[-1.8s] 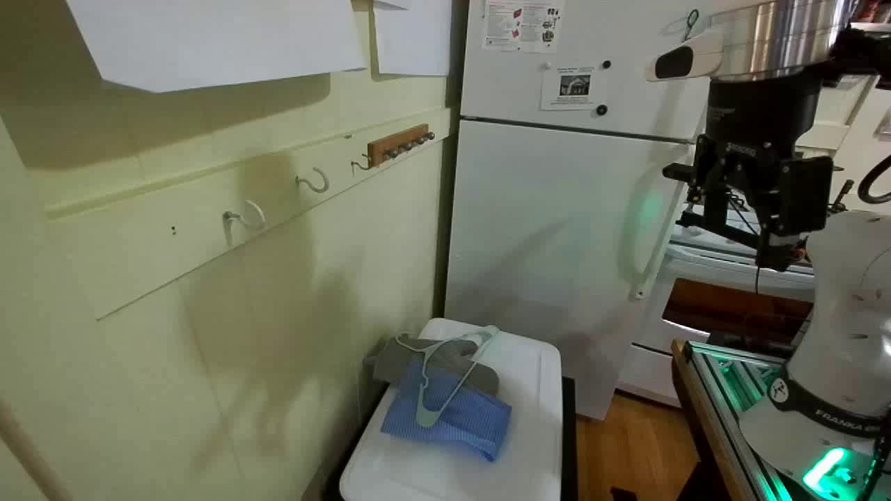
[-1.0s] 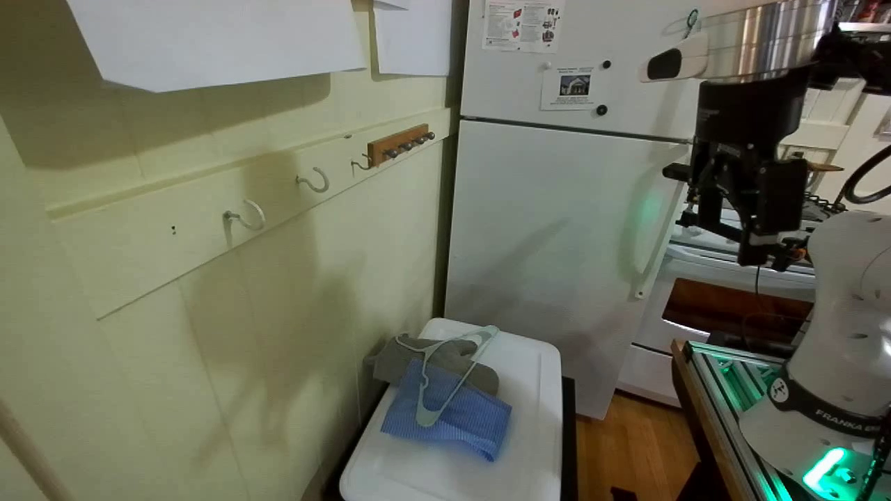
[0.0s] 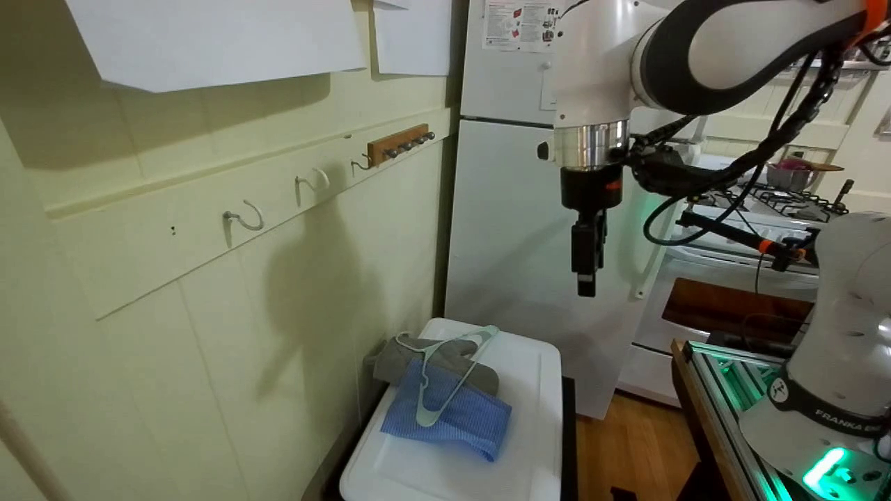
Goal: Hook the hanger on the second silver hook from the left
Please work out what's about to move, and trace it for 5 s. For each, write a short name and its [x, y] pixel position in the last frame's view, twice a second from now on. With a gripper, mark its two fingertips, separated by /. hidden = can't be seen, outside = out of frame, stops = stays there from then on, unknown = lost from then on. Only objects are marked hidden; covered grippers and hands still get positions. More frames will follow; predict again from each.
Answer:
gripper: [594, 267]/[587, 294] [592, 269]/[585, 295] [571, 281]/[552, 310] [524, 311]/[503, 340] [502, 334]/[482, 361] [497, 339]/[478, 365] [477, 348]/[454, 373] [453, 366]/[428, 390] [438, 382]/[411, 405] [430, 390]/[407, 410] [425, 395]/[412, 407]

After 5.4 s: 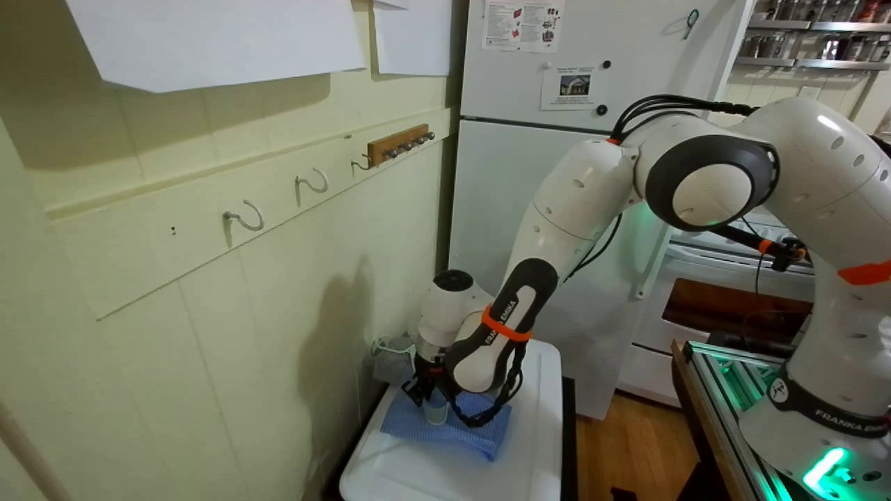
pale green plastic hanger: [433, 365] [434, 348] [443, 335] [455, 327] [465, 304] [473, 275] [481, 246] [478, 213] [473, 180] [466, 183] [459, 187]
gripper: [425, 397]/[418, 402] [429, 384]/[424, 387] [438, 373]/[434, 374] [448, 369]/[445, 369] [455, 347]/[451, 346] [462, 320]/[459, 319] [466, 289]/[463, 288] [462, 259]/[459, 258] [460, 230]/[458, 228] [461, 226]/[459, 225] [455, 236]/[453, 234]

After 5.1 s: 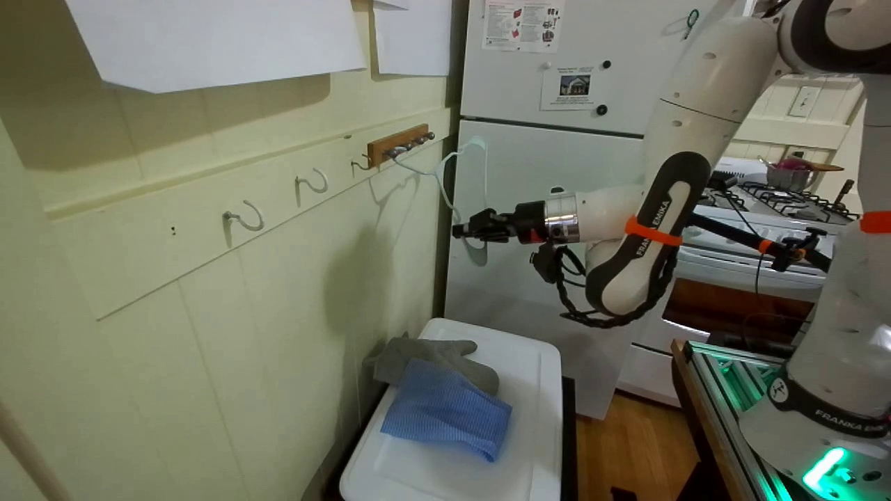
pale green plastic hanger: [458, 188] [458, 178] [452, 182] [452, 180] [452, 189] [430, 199] [408, 209] [398, 211] stops
gripper: [454, 234]/[452, 233] [453, 223]/[451, 221] [447, 228]/[445, 227] [445, 225]/[443, 223] [440, 233]/[439, 231] [433, 236]/[432, 234] [432, 242]/[427, 236] [438, 249]/[425, 234] [442, 269]/[425, 250] [467, 294]/[442, 280] [505, 306]/[471, 303]

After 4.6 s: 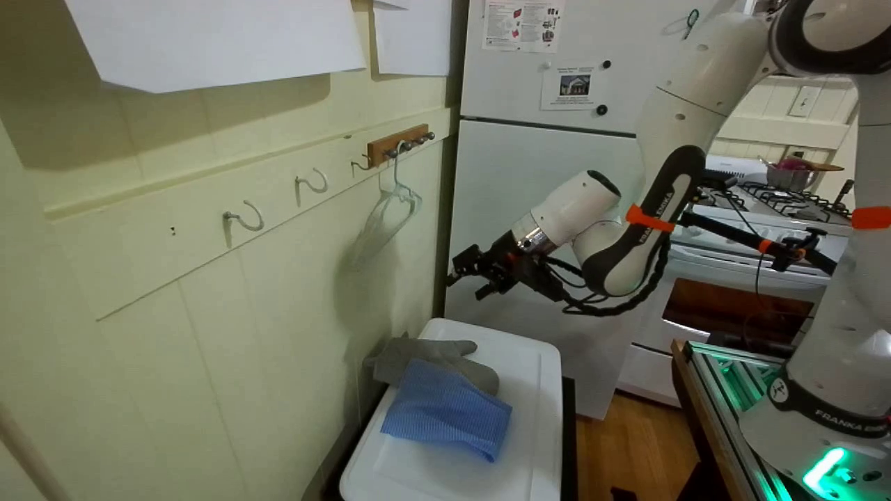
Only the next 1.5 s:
gripper: [474, 297]/[447, 285] [513, 311]/[478, 311] [543, 310]/[507, 318] [559, 280]/[529, 296]

